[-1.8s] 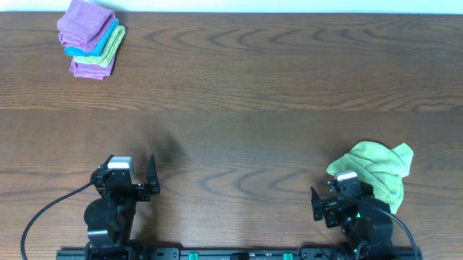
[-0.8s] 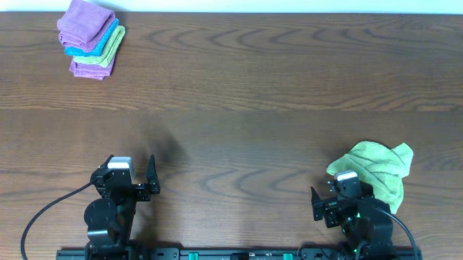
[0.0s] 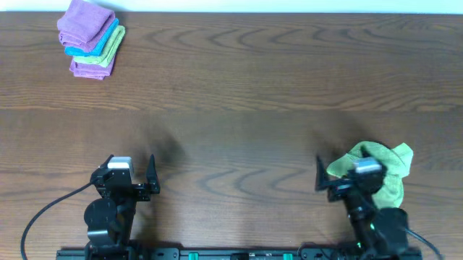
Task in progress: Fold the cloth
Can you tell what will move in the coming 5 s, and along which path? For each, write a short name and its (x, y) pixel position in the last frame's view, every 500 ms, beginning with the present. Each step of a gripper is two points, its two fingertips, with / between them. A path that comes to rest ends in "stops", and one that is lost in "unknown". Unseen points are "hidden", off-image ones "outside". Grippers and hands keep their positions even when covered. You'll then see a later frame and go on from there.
green cloth: (376, 170) (376, 170) (375, 171) (372, 171) (370, 170) (369, 171) (336, 156) (282, 130) (249, 114) stops
robot's right gripper: (319, 152)/(361, 144) (344, 138)/(378, 152) (356, 140)/(386, 165) (363, 167)/(363, 167) (340, 162)/(368, 184) (334, 167)/(361, 188) (326, 143)/(326, 143) (247, 81)/(259, 78) (254, 109)/(280, 97) (252, 158)/(284, 150) (253, 129)/(277, 138)

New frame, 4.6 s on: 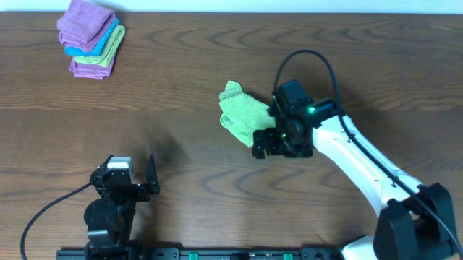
green cloth: (247, 116) (246, 116) (242, 108) (204, 114) (191, 116) (191, 116) (191, 116) (191, 116) (192, 114) (217, 97) (267, 69)
robot's right gripper: (255, 151)/(287, 153) (251, 126)/(271, 134) (247, 95)/(247, 95) (217, 68)/(235, 72) (216, 119)/(244, 97) (195, 148)/(208, 117) (192, 127)/(192, 125) (191, 140)/(199, 122) (194, 123)/(194, 123) (250, 41)/(250, 41) (227, 31)/(228, 30)

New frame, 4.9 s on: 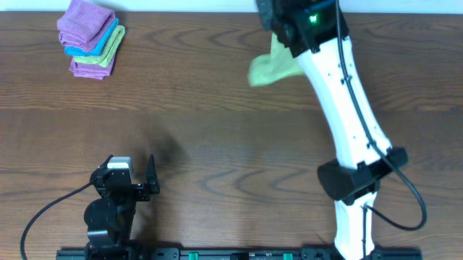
green cloth: (282, 59) (226, 95) (226, 95) (226, 95) (226, 95) (226, 95) (222, 93) (244, 89) (264, 88) (180, 115) (202, 128)
robot's right gripper: outside (167, 127)/(192, 91) (246, 115)/(266, 106) (232, 133)/(248, 121) (237, 127)/(250, 114) (243, 124)/(245, 122) (231, 109)/(231, 109) (245, 47)/(245, 47) (241, 55)/(241, 55) (191, 90)/(191, 90) (252, 85)/(285, 73)

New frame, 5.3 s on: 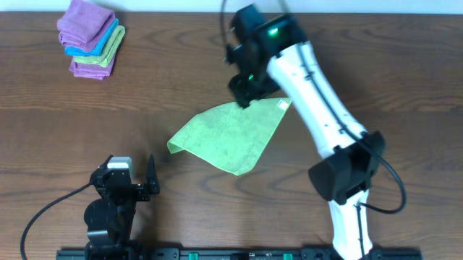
robot's left gripper: (114, 157)/(151, 156) (114, 157)/(151, 156) (114, 157)/(151, 156) (111, 157)/(148, 156) (121, 157)/(156, 156) (139, 152)/(166, 152) (156, 154)/(174, 147) (169, 146)/(183, 126) (182, 155)/(194, 133) (173, 152)/(186, 132) (169, 145)/(179, 126)
robot's right gripper: (236, 108)/(255, 97) (226, 139)/(242, 126) (254, 163)/(273, 148) (248, 186)/(264, 174) (247, 187)/(263, 176) (246, 189)/(263, 179) (239, 179)/(255, 168) (249, 162)/(264, 156) (255, 157)/(269, 151) stops

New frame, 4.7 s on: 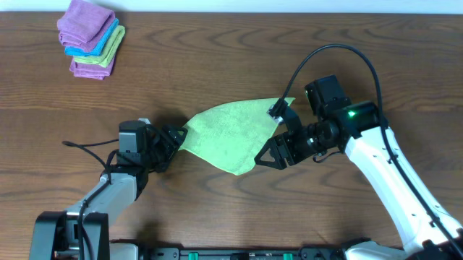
green cloth: (231, 132) (231, 132) (232, 131) (234, 127) (237, 127) (238, 126) (238, 125) (238, 125) (235, 113) (230, 94) (226, 74)
robot's left gripper: (174, 149)/(186, 130) (168, 140)/(176, 123) (178, 136)/(179, 132) (184, 111)/(184, 111) (191, 109)/(191, 109) (189, 108)/(189, 107) (185, 106)/(185, 106) (185, 106)/(185, 106) (186, 101)/(186, 101) (182, 56)/(182, 55) (184, 56)/(184, 56)
robot's right gripper: (256, 161)/(270, 155) (255, 159)/(270, 153) (255, 158)/(269, 152) (264, 153)/(276, 148) (251, 159)/(263, 155) (225, 174)/(237, 159) (224, 175)/(236, 159) (226, 171)/(226, 171) (241, 114)/(241, 114) (265, 46)/(265, 46) (267, 41)/(267, 41)

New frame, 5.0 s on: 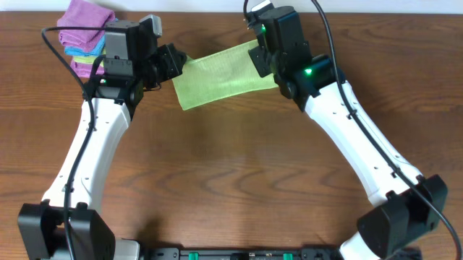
green cloth: (226, 74) (227, 92) (227, 111) (227, 125) (225, 131) (225, 131) (225, 131) (225, 131) (225, 125) (230, 110) (233, 104)
robot's left gripper: (184, 56)/(184, 56) (180, 41)/(180, 41) (185, 97)/(186, 97) (174, 138)/(203, 124) (177, 111)/(177, 110) (188, 110)/(189, 109) (193, 113)/(193, 113) (189, 111)/(190, 111) (192, 108)/(192, 108) (193, 90)/(194, 90) (192, 85)/(192, 85)
robot's right gripper: (267, 41)/(267, 41) (269, 27)/(269, 27) (271, 85)/(271, 85) (253, 133)/(285, 111) (260, 103)/(260, 103) (267, 120)/(267, 120) (258, 115)/(258, 115) (258, 126)/(258, 126) (257, 121)/(257, 121) (262, 97)/(262, 97) (260, 87)/(271, 85)

